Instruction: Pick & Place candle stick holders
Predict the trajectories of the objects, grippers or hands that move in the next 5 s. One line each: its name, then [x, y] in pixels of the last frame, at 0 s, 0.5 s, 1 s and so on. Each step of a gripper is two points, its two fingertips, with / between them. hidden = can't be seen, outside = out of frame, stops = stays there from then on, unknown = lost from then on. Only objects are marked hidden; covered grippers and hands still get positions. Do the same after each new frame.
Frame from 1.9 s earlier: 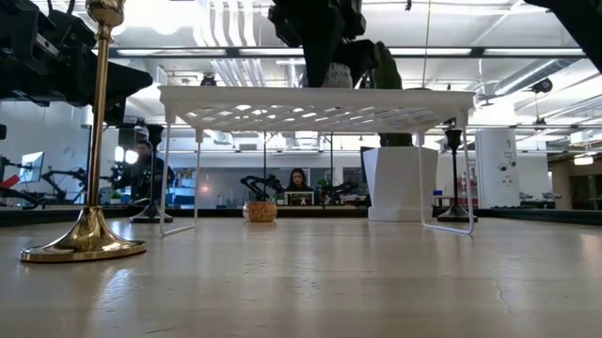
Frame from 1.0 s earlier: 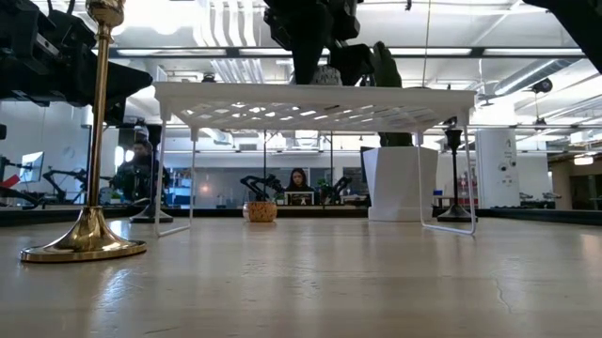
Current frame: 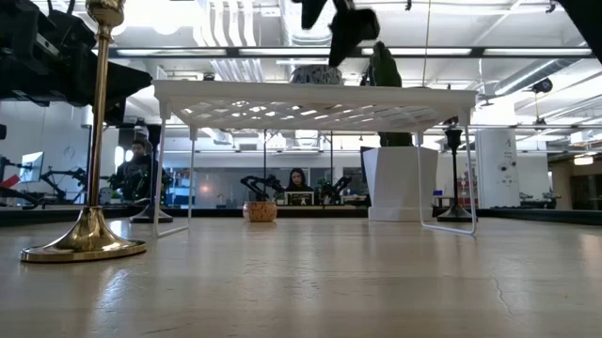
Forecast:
robot's right gripper: [310, 28]/[334, 64] outside outside [470, 1]/[441, 36] outside/[423, 32] [461, 39]/[442, 63] [463, 72]/[446, 87] [465, 84]/[449, 97] [470, 81]/[454, 96] [475, 76]/[460, 94] [480, 70]/[465, 91]

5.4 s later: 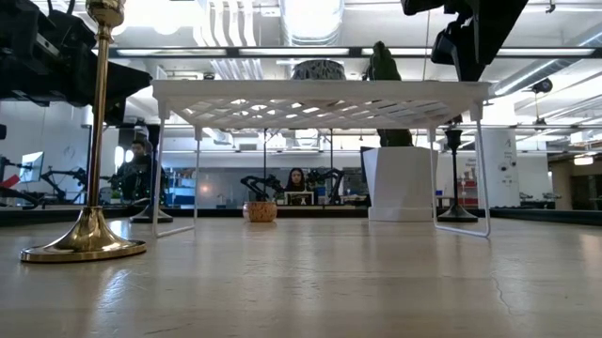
robot's right gripper: [482, 65]/[467, 88] [475, 61]/[461, 83] [461, 25]/[455, 39] outside outside outside outside outside [494, 16]/[494, 16] [483, 45]/[483, 45] [479, 109]/[479, 109]

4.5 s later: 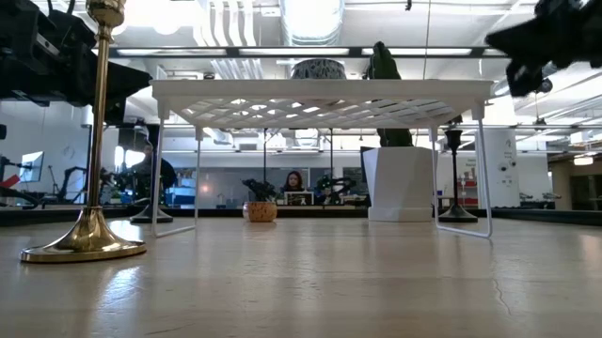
robot's left gripper: [148, 88]/[146, 86] [148, 88]/[146, 86] [148, 88]/[146, 86] [136, 9]/[133, 5] outside outside [211, 21]/[229, 30] [241, 86]/[252, 88] [248, 128]/[250, 127] [257, 156]/[261, 155] [253, 164]/[259, 163]
robot's right gripper: [483, 45]/[483, 45] [479, 109]/[479, 109] stops

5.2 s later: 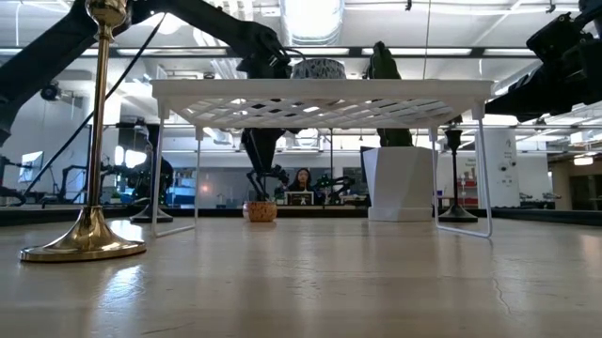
small orange pot: [262, 211] [262, 211] [263, 211] [264, 211] [264, 211] [264, 211] [264, 211] [263, 211] [259, 197] [251, 147] [241, 93]
robot's left gripper: [257, 166]/[263, 166] [253, 178]/[261, 178] [254, 201]/[261, 205] [261, 201]/[269, 205] [258, 204]/[265, 208] [258, 210]/[265, 215] [261, 210]/[268, 214] [259, 210]/[264, 215] [254, 201]/[258, 205] [255, 142]/[257, 143] [233, 84]/[234, 76]

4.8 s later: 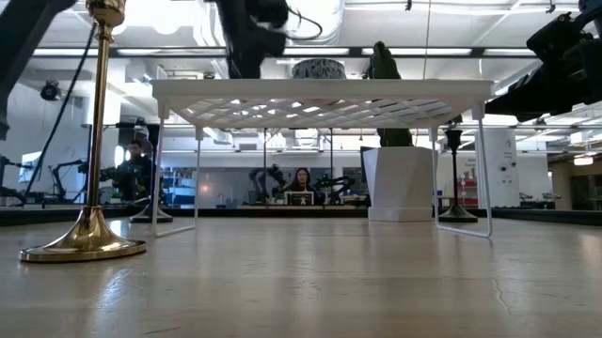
small orange pot: [245, 105] [236, 76] [222, 68] [210, 85] [211, 91] [212, 98] [214, 99] stops
robot's left gripper: [250, 98]/[252, 93] [229, 72]/[226, 59] [220, 87]/[211, 73] [215, 107]/[209, 99] [222, 105]/[217, 94] [214, 119]/[210, 111] [217, 118]/[213, 110] [219, 119]/[215, 110] [219, 112]/[215, 102] [206, 91]/[202, 76] [193, 49]/[189, 24]

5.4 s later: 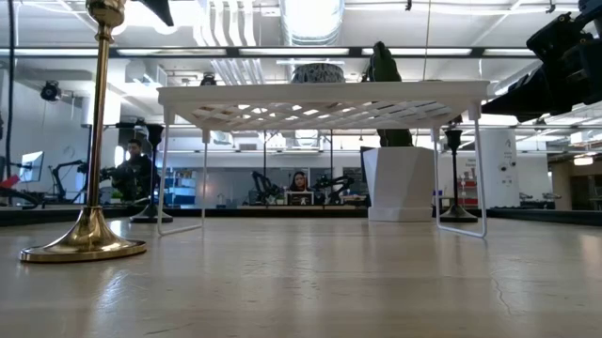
robot's left gripper: [167, 23]/outside [134, 51]/[142, 16] [122, 37]/outside outside outside outside outside outside outside outside outside

